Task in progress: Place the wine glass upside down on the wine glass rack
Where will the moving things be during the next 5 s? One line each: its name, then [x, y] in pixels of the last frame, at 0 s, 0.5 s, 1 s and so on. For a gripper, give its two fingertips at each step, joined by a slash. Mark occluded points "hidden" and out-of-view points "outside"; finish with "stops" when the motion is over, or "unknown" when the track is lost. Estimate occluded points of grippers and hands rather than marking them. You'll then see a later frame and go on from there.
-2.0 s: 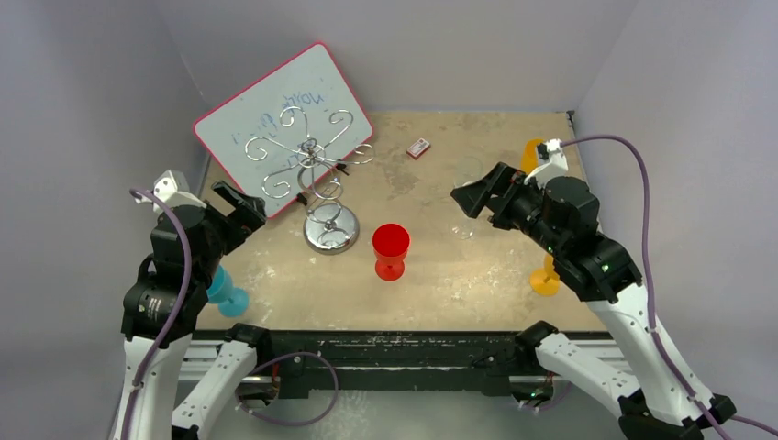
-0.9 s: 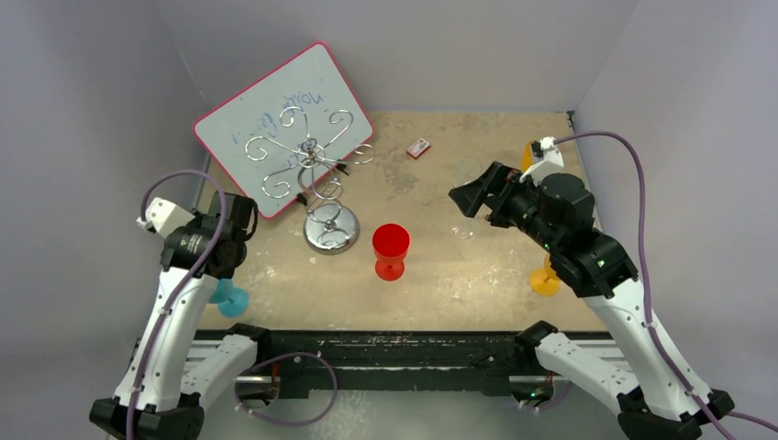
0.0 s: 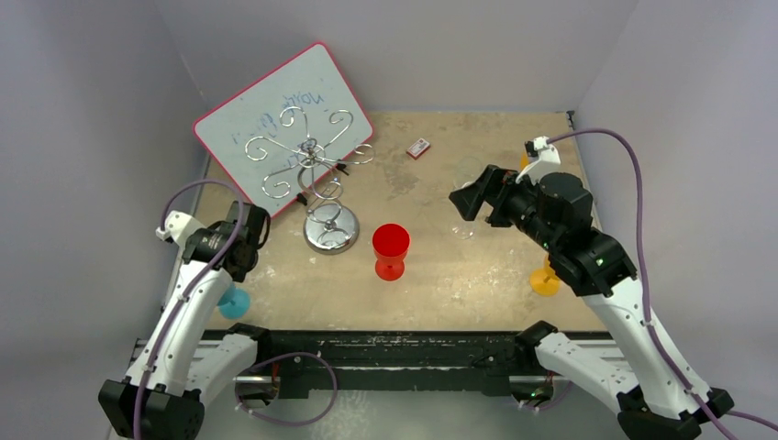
blue wine glass: [221, 289] [221, 280] [242, 276] [275, 278] [298, 284] [305, 284] [309, 280] [314, 274] [317, 269] stops
robot's left gripper: [215, 266]/[216, 264] [208, 258]/[208, 257] [230, 250]/[231, 249] [270, 253]/[271, 253] [292, 258]/[293, 258] [297, 260]/[298, 260] [301, 259]/[302, 259] [305, 250]/[306, 250] [305, 245]/[306, 245] [307, 245]/[308, 245] [305, 241]/[310, 239]
robot's right gripper: [452, 193]/[486, 195] [462, 193]/[498, 194] [452, 197]/[483, 186] [425, 213]/[450, 202] [389, 243]/[409, 216] [355, 287]/[364, 246] [350, 302]/[345, 271] [353, 309]/[344, 291] [365, 300]/[358, 290] [363, 292]/[360, 287] [360, 295]/[360, 294]

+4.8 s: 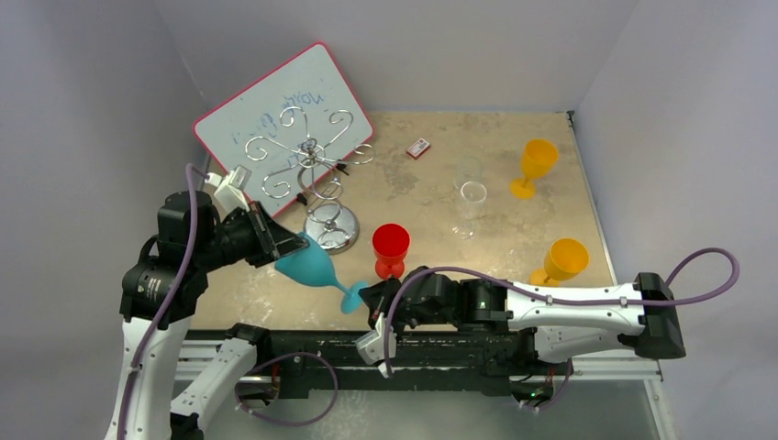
blue wine glass: [317, 270] [324, 266] [331, 261] [327, 193] [341, 119] [361, 80] [349, 89] [338, 99] [334, 107] [333, 112] [334, 122]
robot's left gripper: [308, 242]/[308, 242] [289, 236]/[309, 226] [256, 219]/[282, 205] [240, 223]/[273, 203] [229, 238]/[263, 216] [222, 246]/[257, 224] [227, 244]/[262, 222] [225, 244]/[259, 221] [220, 245]/[253, 220] stops
robot's right gripper: [360, 293]/[359, 293] [365, 299]/[365, 298] [368, 297]/[367, 297] [354, 265]/[354, 264] [344, 162]/[345, 161] [350, 93]/[350, 93] [343, 88]/[344, 88] [332, 100]/[332, 100] [331, 110]/[331, 110] [329, 113]/[329, 113] [330, 121]/[330, 121]

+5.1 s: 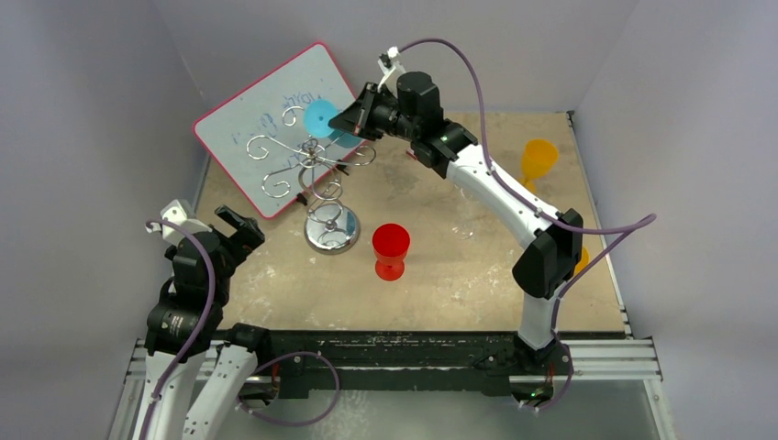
blue wine glass: [334, 125] [338, 129] [345, 130] [352, 122] [353, 119] [353, 120] [355, 133] [345, 141] stops
robot's left gripper: [219, 245]/[252, 220] [219, 245]/[252, 220] [219, 246]/[251, 220] [219, 246]/[251, 220] [219, 246]/[252, 220] [220, 247]/[253, 221] [220, 247]/[253, 222] [220, 247]/[253, 222] [213, 245]/[247, 220] [200, 235]/[238, 209] [225, 232]/[263, 212]
robot's right gripper: [331, 123]/[331, 123] [335, 126]/[335, 126] [344, 126]/[345, 126] [354, 115]/[355, 115] [352, 112]/[352, 112] [351, 112]/[352, 113] [352, 106]/[355, 108] [350, 105]/[357, 109] [362, 107]/[378, 112] [408, 155]/[425, 153] [388, 220]/[403, 206]

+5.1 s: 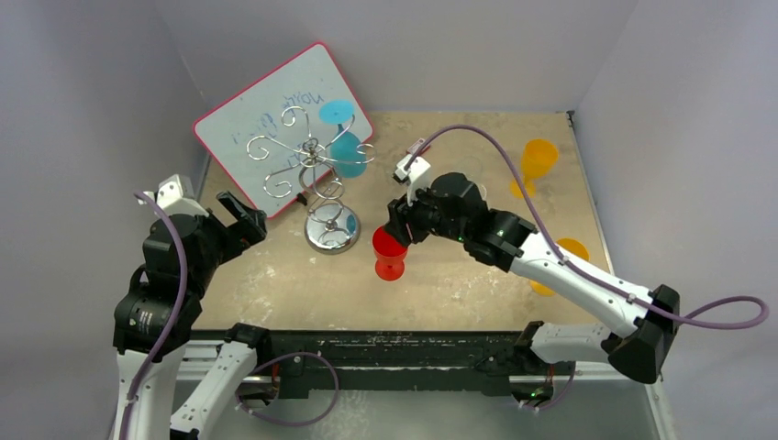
red wine glass: [390, 250] [390, 250] [391, 250] [393, 251] [390, 256] [391, 250] [402, 244] [409, 241] [405, 250] [395, 253] [383, 245]
robot's left gripper: [224, 232]/[262, 213] [217, 233]/[255, 213] [229, 232]/[266, 217] [264, 231]/[299, 230] [284, 218]/[315, 229] [297, 215]/[324, 230] [311, 217]/[335, 231] [334, 221]/[356, 238] [337, 227]/[353, 258] [337, 251]/[342, 288] [345, 262]/[343, 293]
robot's right gripper: [383, 227]/[398, 213] [373, 250]/[386, 237] [376, 255]/[387, 244] [381, 255]/[382, 254] [382, 250]/[382, 250] [390, 243]/[391, 243] [401, 235]/[402, 234] [409, 231]/[410, 230] [408, 235]/[408, 235] [405, 235]/[405, 235] [393, 224]/[392, 224]

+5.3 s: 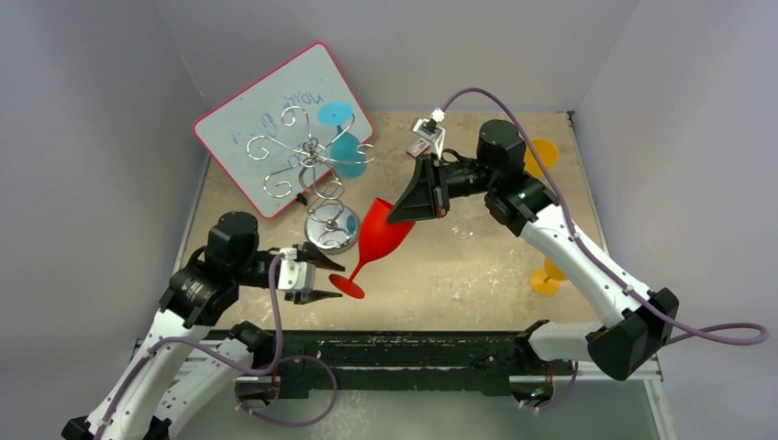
red wine glass: [376, 241] [375, 246] [369, 239] [359, 221] [338, 181] [287, 110] [245, 70] [236, 85] [258, 113] [276, 130] [289, 135]
robot's left gripper: [346, 271]/[343, 293] [341, 285]/[341, 287] [338, 282]/[338, 284] [336, 271]/[336, 273] [334, 241]/[334, 243] [301, 144]/[302, 145] [294, 97]/[296, 98] [260, 89]/[261, 88] [286, 107]/[287, 106] [298, 120]/[299, 118] [310, 123]/[311, 122]
robot's right gripper: [387, 218]/[387, 218] [387, 220]/[387, 219] [386, 214]/[386, 208] [402, 208]/[402, 189] [410, 209]/[413, 186] [416, 215]/[420, 189] [419, 225]/[425, 199] [422, 229]/[429, 201] [424, 232]/[432, 203] [424, 231]/[434, 203] [429, 232]/[439, 202]

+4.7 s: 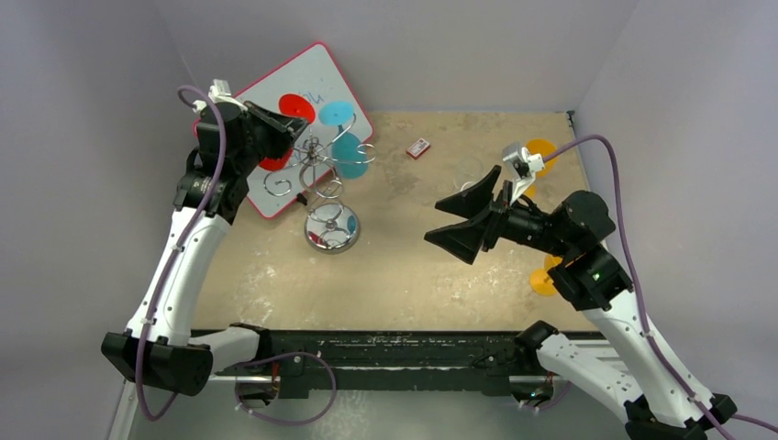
red wine glass: [282, 135] [293, 135] [298, 127] [290, 120] [291, 130] [295, 145] [297, 144] stops
robot's left gripper: [304, 122]/[305, 120] [311, 120]/[312, 119] [313, 114]/[313, 112] [304, 105]/[305, 104] [300, 107]/[300, 105] [291, 116]/[294, 107] [279, 129]/[287, 112] [244, 131]/[267, 108] [215, 178]/[250, 160] [221, 192]/[262, 184] [238, 187]/[281, 185]
robot's right gripper: [426, 231]/[436, 203] [430, 232]/[440, 202] [430, 231]/[440, 202] [431, 231]/[441, 201] [430, 230]/[441, 200] [430, 228]/[441, 200] [428, 219]/[447, 198] [429, 203]/[456, 196] [446, 194]/[463, 191] [451, 202]/[467, 198] [454, 187]/[472, 183]

